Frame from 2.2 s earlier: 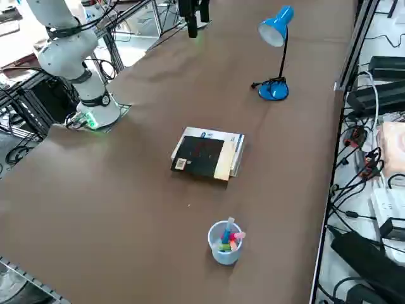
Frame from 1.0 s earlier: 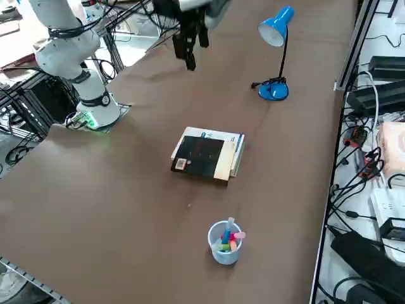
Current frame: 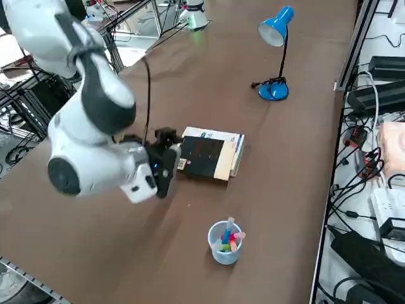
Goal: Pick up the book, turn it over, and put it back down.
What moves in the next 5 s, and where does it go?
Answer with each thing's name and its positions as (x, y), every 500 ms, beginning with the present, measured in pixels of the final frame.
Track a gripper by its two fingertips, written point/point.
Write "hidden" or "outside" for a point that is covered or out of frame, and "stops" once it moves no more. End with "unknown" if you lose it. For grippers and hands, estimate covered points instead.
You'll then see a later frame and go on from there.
gripper: (174, 166)/(181, 139) (172, 182)/(175, 158) (178, 184)/(181, 162) (182, 184)/(185, 165) (189, 182)/(192, 164) (194, 179)/(197, 161) (198, 177)/(200, 159) (200, 176)/(202, 158) (201, 174)/(202, 158) (202, 167)/(202, 160) (201, 161)/(201, 159)

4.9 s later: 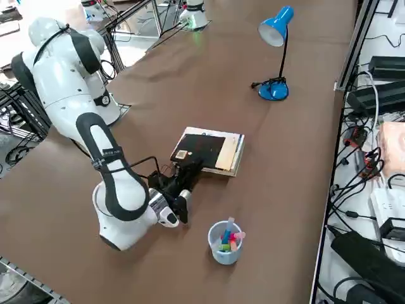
black book with cream band: (206, 151) (202, 153) (191, 149) (179, 145) (186, 140) (199, 136) (210, 133) (211, 134) (211, 136) (211, 138) (210, 141)
gripper: (201, 162)/(201, 160) (200, 158)/(200, 156) (189, 147)/(189, 144) (185, 136)/(186, 133) (201, 114)/(202, 113) (211, 109)/(212, 110) (219, 114)/(219, 115) (221, 115)/(221, 116) (217, 120)/(217, 121) (215, 121)/(215, 123) (215, 125)/(216, 126)

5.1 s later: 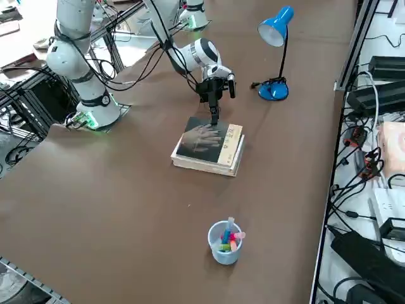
gripper: (215, 125)/(215, 126) (214, 126)/(215, 127) (214, 124)/(215, 128) (213, 117)/(216, 129) (214, 116)/(218, 127) (213, 120)/(218, 128) (210, 122)/(215, 129) (210, 125)/(216, 130) (211, 125)/(218, 127) (212, 120)/(220, 121) (218, 104)/(225, 102)

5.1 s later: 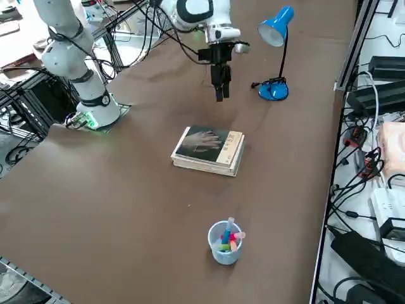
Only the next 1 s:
gripper: (220, 101)/(227, 98) (215, 85)/(222, 77) (206, 52)/(214, 38)

